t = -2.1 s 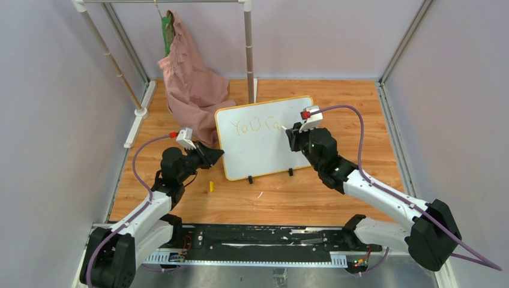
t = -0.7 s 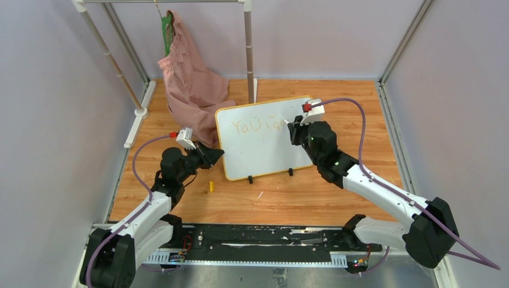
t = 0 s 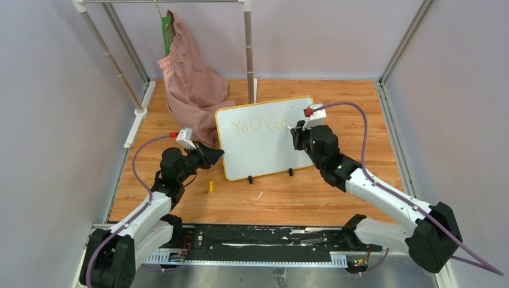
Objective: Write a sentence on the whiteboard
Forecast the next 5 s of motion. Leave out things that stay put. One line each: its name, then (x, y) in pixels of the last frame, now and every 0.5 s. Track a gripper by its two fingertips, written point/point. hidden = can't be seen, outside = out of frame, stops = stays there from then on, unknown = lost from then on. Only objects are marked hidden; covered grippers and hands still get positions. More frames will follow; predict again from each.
white marker pen: (292, 129) (296, 127) (266, 148) (247, 161) (244, 161) (241, 162) (240, 165) (243, 163) (245, 159) (243, 147) (243, 149)
robot's right gripper: (293, 129)/(295, 128) (298, 126)/(300, 126) (269, 147)/(271, 146) (243, 161)/(244, 160) (243, 158)/(245, 157) (239, 159)/(241, 158) (239, 165)/(241, 163) (244, 163)/(245, 162) (244, 158)/(246, 157) (243, 146)/(245, 145) (243, 148)/(245, 147)

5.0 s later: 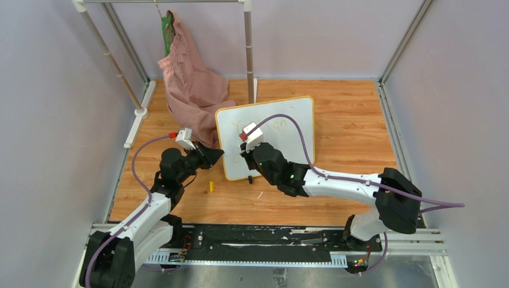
white marker pen: (243, 149) (243, 152) (244, 161) (247, 160) (249, 159) (247, 158) (247, 159) (247, 159) (247, 157) stops
robot's right gripper: (243, 148)/(245, 147) (243, 152)/(245, 151) (244, 159)/(246, 158) (247, 162)/(248, 161) (250, 159)/(252, 157) (248, 157)/(250, 156) (247, 158)/(249, 156) (249, 160)/(251, 159) (254, 158)/(256, 157) (249, 152)/(251, 151) (246, 156)/(248, 155)

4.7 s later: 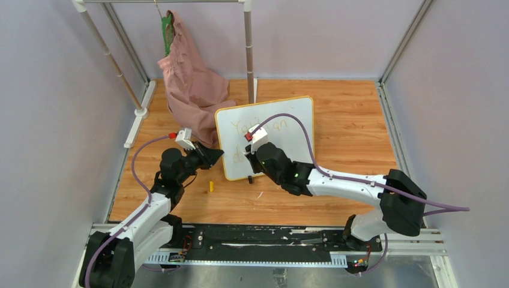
white marker pen: (247, 154) (248, 155) (258, 151) (269, 150) (265, 152) (260, 149) (260, 148) (260, 151) (262, 155) stops
robot's right gripper: (248, 154)/(250, 153) (246, 156)/(248, 155) (259, 151)/(261, 150) (273, 150)/(275, 149) (266, 152)/(268, 151) (261, 148)/(263, 147) (261, 147)/(263, 146) (261, 148)/(263, 147) (262, 155)/(263, 154) (268, 158)/(270, 157) (263, 159)/(265, 158)

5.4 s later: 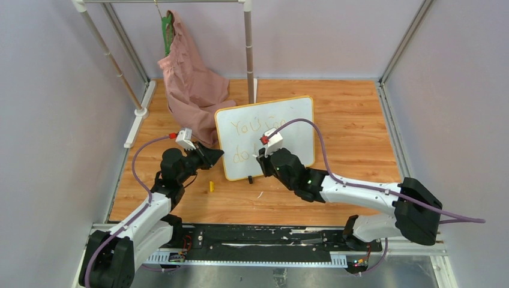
white marker pen: (258, 158) (258, 156) (261, 154) (265, 151) (268, 148) (267, 147) (267, 154) (267, 157) (267, 154) (268, 151) (272, 150)
robot's right gripper: (258, 157)/(260, 156) (259, 155)/(261, 154) (262, 153)/(263, 152) (266, 150)/(268, 149) (269, 146)/(271, 145) (267, 146)/(269, 145) (268, 153)/(270, 153) (269, 157)/(271, 156) (267, 153)/(269, 152) (271, 148)/(273, 147) (272, 147)/(273, 147)

